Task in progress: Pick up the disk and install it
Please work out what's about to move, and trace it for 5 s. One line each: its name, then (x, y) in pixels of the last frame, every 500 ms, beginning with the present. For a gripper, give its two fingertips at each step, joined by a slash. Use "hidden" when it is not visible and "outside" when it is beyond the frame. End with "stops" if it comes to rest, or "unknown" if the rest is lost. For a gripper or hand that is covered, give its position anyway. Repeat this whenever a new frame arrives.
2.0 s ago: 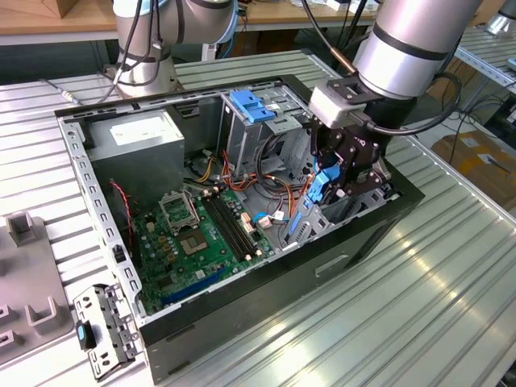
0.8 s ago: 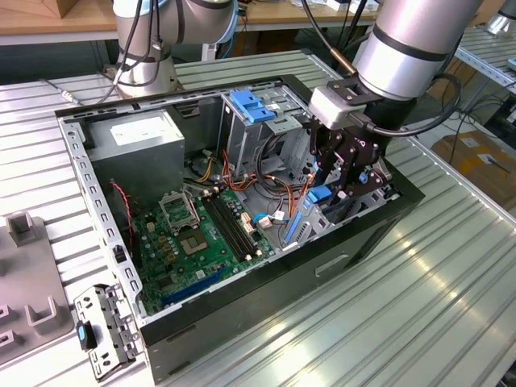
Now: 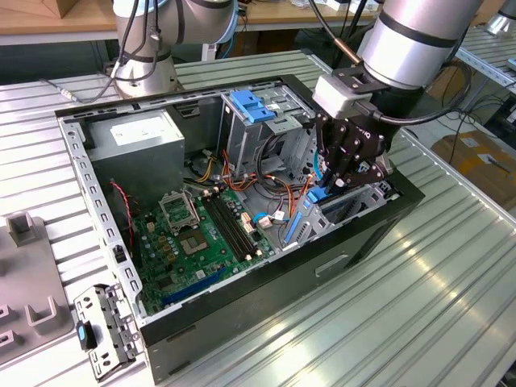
gripper: (327, 184)/(335, 192) (331, 187)/(332, 188) (331, 187)/(332, 188) (331, 187)/(332, 187) (331, 187)/(332, 187) (336, 185)/(337, 185) (341, 183)/(342, 183) (348, 173)/(349, 174) stops

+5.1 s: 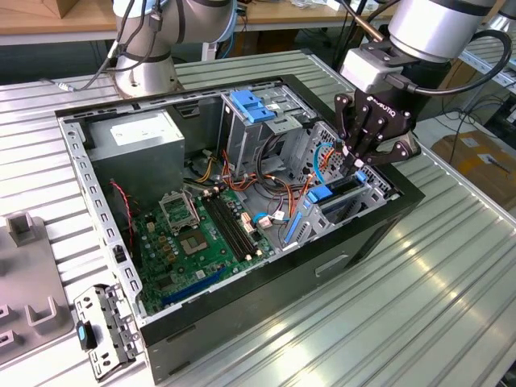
gripper: (349, 171)/(350, 172) (349, 171)/(350, 172) (350, 171)/(350, 172) (351, 170)/(351, 171) (353, 166)/(354, 166) (354, 164)/(355, 165) (355, 164)/(355, 165) (355, 164)/(355, 165) (356, 164)/(356, 164) (357, 163)/(357, 164) (359, 157)/(360, 158)

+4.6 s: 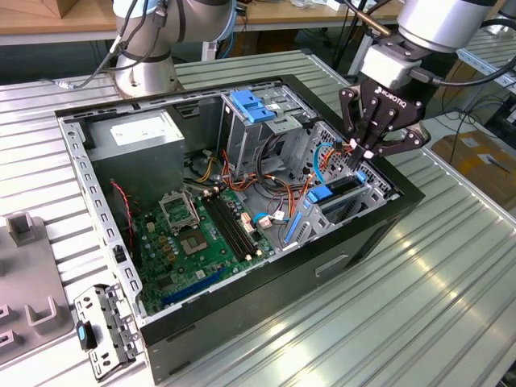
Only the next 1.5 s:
gripper: (357, 163)/(358, 163) (360, 157)/(360, 158) (362, 154)/(362, 155) (365, 151)/(366, 152)

